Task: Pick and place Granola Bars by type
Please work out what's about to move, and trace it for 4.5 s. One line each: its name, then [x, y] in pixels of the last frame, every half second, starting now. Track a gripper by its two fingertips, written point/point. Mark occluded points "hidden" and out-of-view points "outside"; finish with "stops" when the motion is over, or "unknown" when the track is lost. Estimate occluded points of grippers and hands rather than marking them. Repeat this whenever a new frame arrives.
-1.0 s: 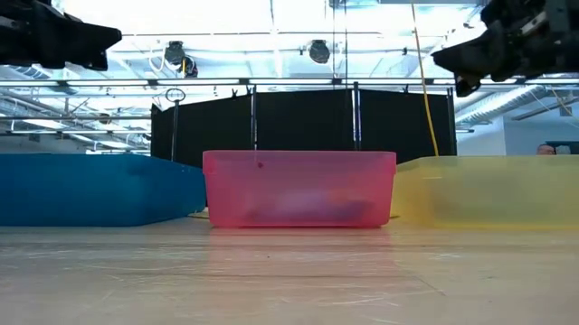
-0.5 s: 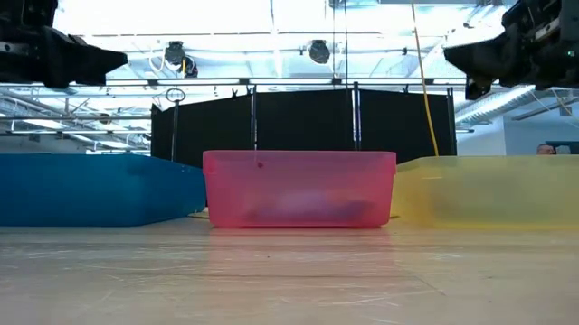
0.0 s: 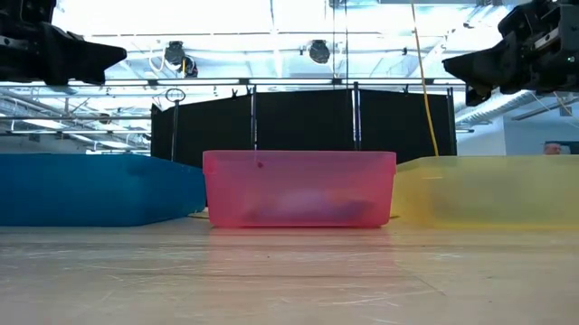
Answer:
robot's right gripper: [449, 71]/[449, 71] [457, 83]/[457, 83] [454, 49]/[454, 49] stops

